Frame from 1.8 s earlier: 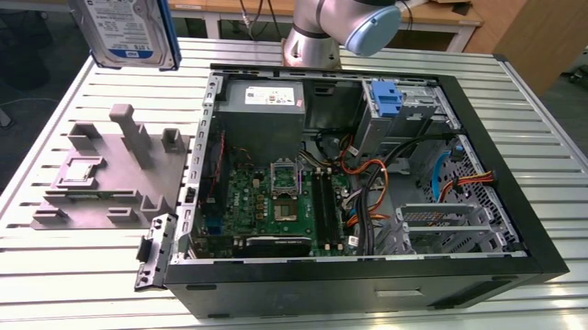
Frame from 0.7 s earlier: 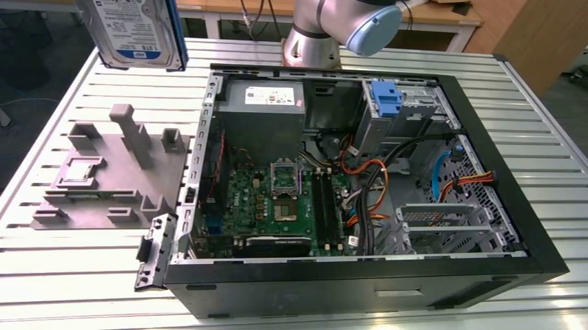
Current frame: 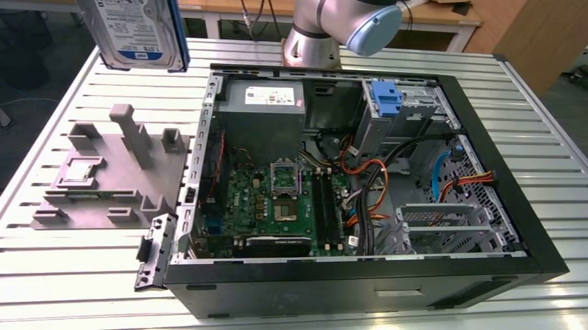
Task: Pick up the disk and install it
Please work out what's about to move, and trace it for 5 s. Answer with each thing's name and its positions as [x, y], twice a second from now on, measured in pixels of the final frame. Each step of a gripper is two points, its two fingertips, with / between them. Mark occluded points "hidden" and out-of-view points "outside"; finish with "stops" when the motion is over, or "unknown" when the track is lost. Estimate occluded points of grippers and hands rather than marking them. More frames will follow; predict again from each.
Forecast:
hard disk in blue caddy: [133, 16] [132, 18] [131, 20] [130, 21] [133, 22] [136, 22] [139, 22] [142, 22] stops

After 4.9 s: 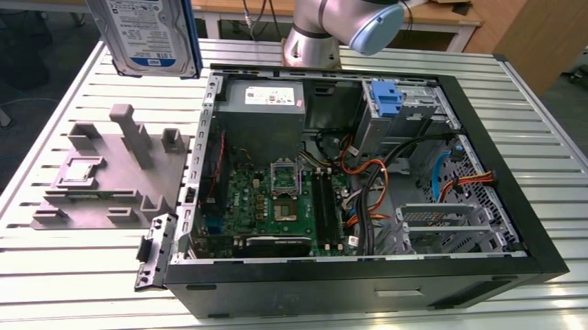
hard disk in blue caddy: [144, 22] [149, 22] [150, 24] [149, 26] [150, 27] [155, 27] [160, 27] [168, 27] [176, 27] [185, 27] [193, 27]
gripper: outside outside outside outside/[105, 1] outside/[104, 1] outside/[109, 1] outside/[115, 2] outside/[124, 2] outside/[134, 3] outside/[144, 3] outside/[153, 4]

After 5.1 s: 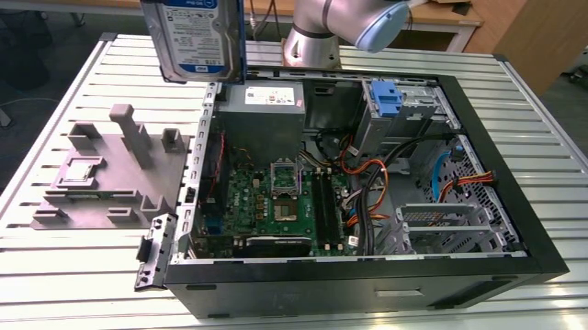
hard disk in blue caddy: [195, 27] [201, 28] [207, 28] [212, 28] [214, 28] [219, 28] [224, 29] [227, 29] [230, 30] [233, 30] [236, 31]
gripper: outside/[155, 4] outside/[163, 4] outside/[170, 4] outside/[175, 5] outside/[177, 5] outside/[178, 5] outside/[188, 5] outside/[193, 6] outside/[193, 7] outside/[194, 8] outside/[201, 8]

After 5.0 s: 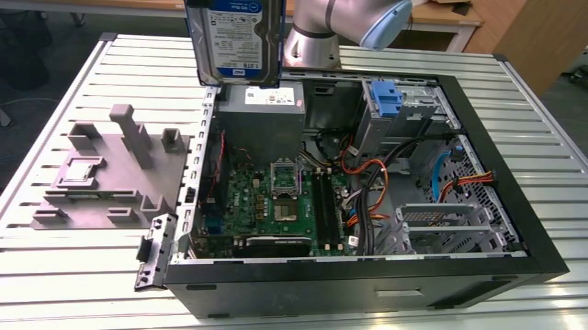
hard disk in blue caddy: [236, 31] [236, 31] [236, 31] [240, 32] [245, 32] [250, 32] [251, 36] [253, 38] [263, 38] [275, 39] [282, 40]
gripper: outside/[201, 8] outside/[201, 8] outside/[201, 8] outside/[203, 8] outside/[211, 9] outside/[217, 9] outside/[217, 12] [221, 2]/[218, 14] [230, 2]/[228, 15] [243, 3]/[241, 15] [255, 3]/[253, 16]

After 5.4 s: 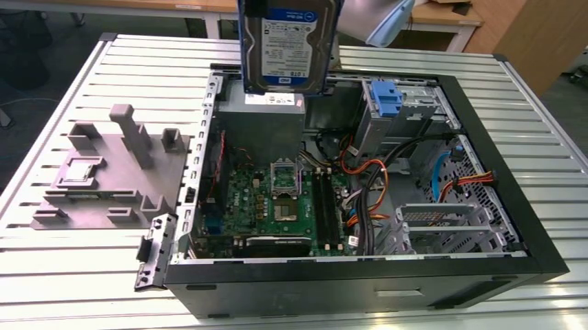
hard disk in blue caddy: [288, 40] [289, 42] [294, 42] [301, 42] [310, 42] [311, 43] [311, 43] [311, 44] [312, 49] [313, 53] [313, 56]
gripper: [257, 4]/[256, 16] [258, 7]/[257, 20] [261, 7]/[260, 20] [270, 8]/[270, 21] [278, 8]/[278, 21] [281, 9]/[281, 22] [281, 9]/[281, 22] [281, 10]/[281, 23] [281, 13]/[281, 26] [281, 18]/[281, 32] [282, 21]/[282, 35]

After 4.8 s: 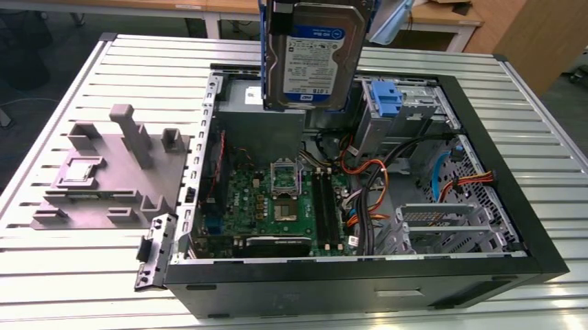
hard disk in blue caddy: [313, 55] [313, 56] [314, 57] [314, 58] [315, 63] [316, 69] [316, 72] [316, 72] [316, 72] [319, 72] [327, 72]
gripper: [281, 20]/[282, 34] [282, 22]/[282, 36] [282, 22]/[282, 37] [282, 22]/[282, 37] [282, 25]/[282, 39] [282, 31]/[282, 46] [282, 36]/[283, 52] [282, 36]/[283, 52] [282, 36]/[283, 52] [283, 36]/[283, 52] [293, 37]/[294, 53]

